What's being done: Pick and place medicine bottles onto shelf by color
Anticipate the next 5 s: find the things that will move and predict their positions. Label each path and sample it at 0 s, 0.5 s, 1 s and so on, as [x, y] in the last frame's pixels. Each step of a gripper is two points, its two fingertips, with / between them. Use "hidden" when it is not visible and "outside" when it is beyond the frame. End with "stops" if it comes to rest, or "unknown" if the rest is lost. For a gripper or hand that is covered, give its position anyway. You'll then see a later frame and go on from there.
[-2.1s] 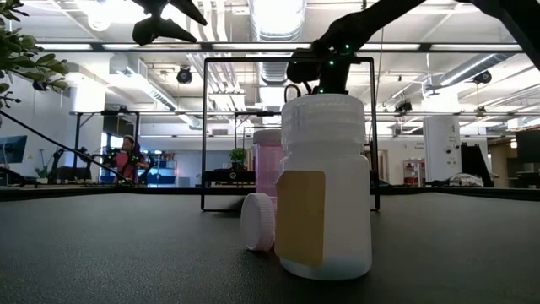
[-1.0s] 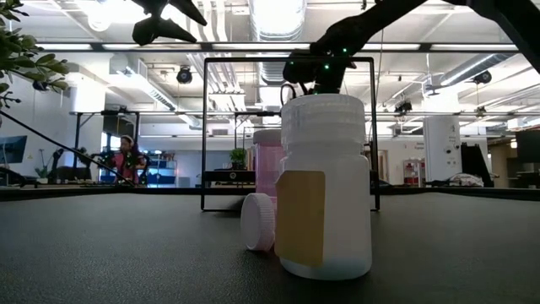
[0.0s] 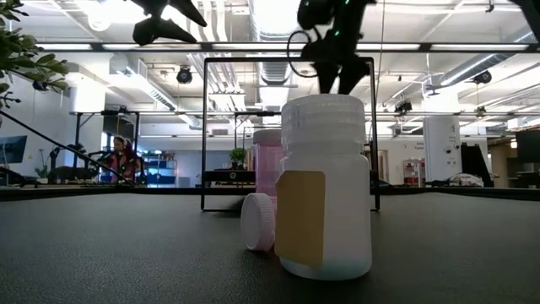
small clear bottle with red contents: hidden hidden hidden hidden hidden hidden hidden hidden hidden [537, 123] [479, 131]
left gripper: [197, 41]/[207, 25] [204, 38]/[214, 23] [212, 35]/[221, 20] [218, 28]/[225, 8] [222, 22]/[228, 0] [223, 19]/[229, 0] [223, 24]/[230, 0] [228, 34]/[236, 11] [230, 33]/[238, 9] [232, 24]/[239, 2] [232, 16]/[237, 1]
right gripper: [324, 96]/[342, 98] [408, 61]/[422, 67] [492, 25]/[502, 35] outside outside outside outside outside outside [533, 103]/[538, 108] [473, 119]/[484, 119]

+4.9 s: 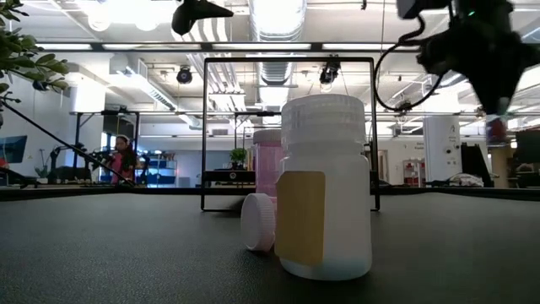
small clear bottle with red contents: [496, 127] [412, 147] [365, 154] hidden hidden hidden hidden hidden hidden hidden hidden
left gripper: [234, 14]/[239, 0] [225, 23]/[232, 3] [221, 30]/[228, 13] stops
right gripper: [489, 115]/[500, 115] [407, 135]/[418, 137] [361, 144]/[371, 144] [335, 145]/[347, 146] [314, 143]/[327, 144] [303, 141]/[316, 141] [301, 140]/[314, 140] [301, 141]/[314, 142] [300, 147]/[315, 148] [298, 147]/[317, 147] [298, 139]/[320, 140]

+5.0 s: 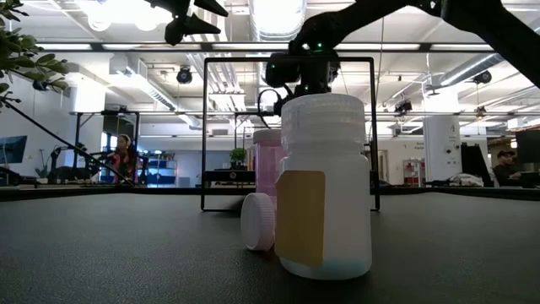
left gripper: [221, 31]/[228, 15] [219, 37]/[226, 21] [217, 39]/[225, 23] [218, 31]/[225, 10] [219, 8]/[225, 1] [217, 1]/[222, 0] [214, 0]/[219, 0] [217, 1]/[222, 0] [220, 8]/[225, 0] [219, 7]/[224, 0] [216, 3]/[221, 0]
right gripper: [298, 139]/[320, 140] [331, 91]/[351, 96] [388, 52]/[408, 61] outside outside outside outside outside outside outside outside

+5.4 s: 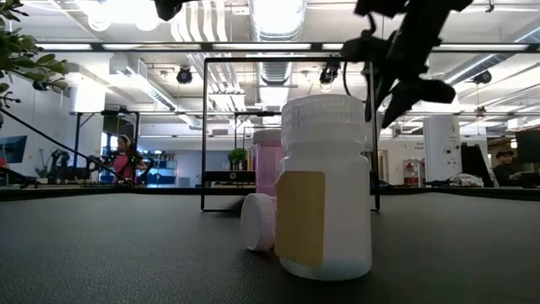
right gripper: [367, 122]/[383, 128] [347, 132]/[363, 138] [326, 143]/[343, 147] [313, 146]/[330, 150] [310, 137]/[327, 142] [311, 96]/[328, 107] [318, 52]/[335, 70] [331, 18]/[345, 41] [339, 0]/[351, 25] outside [327, 36]/[335, 53]

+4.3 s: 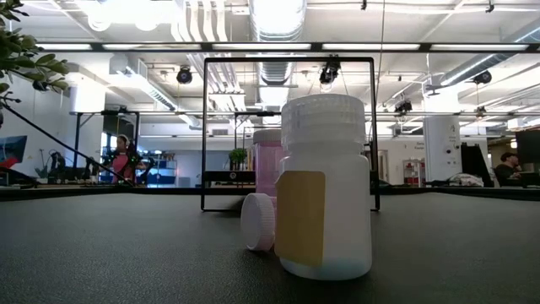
pink bottle with white cap: [271, 176] [271, 176] [271, 176] [271, 176] [270, 175] [270, 175] [268, 155] [283, 136] [310, 115] [337, 95] hidden
right gripper: outside [336, 36]/[347, 50] [300, 36]/[301, 62] [265, 48]/[256, 83] [268, 107]/[259, 129] [272, 166]/[263, 175] [269, 140]/[260, 146] [284, 120]/[275, 124] [312, 104]/[303, 106] [340, 88]/[331, 89] [349, 92]/[341, 93]

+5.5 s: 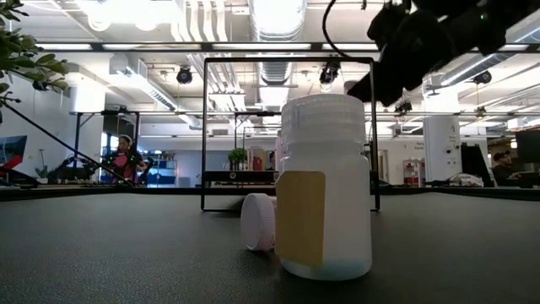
black metal frame shelf: [290, 135] [290, 135] [285, 135] [280, 135] [275, 135] stops
right gripper: [352, 98]/[344, 99] [345, 139]/[339, 141] [340, 146]/[334, 149] [336, 148]/[330, 150] [335, 146]/[329, 149] [334, 142]/[332, 148] [333, 137]/[335, 147] [334, 131]/[340, 145] [375, 102]/[376, 117] [405, 65]/[404, 89] [428, 68]/[423, 95]

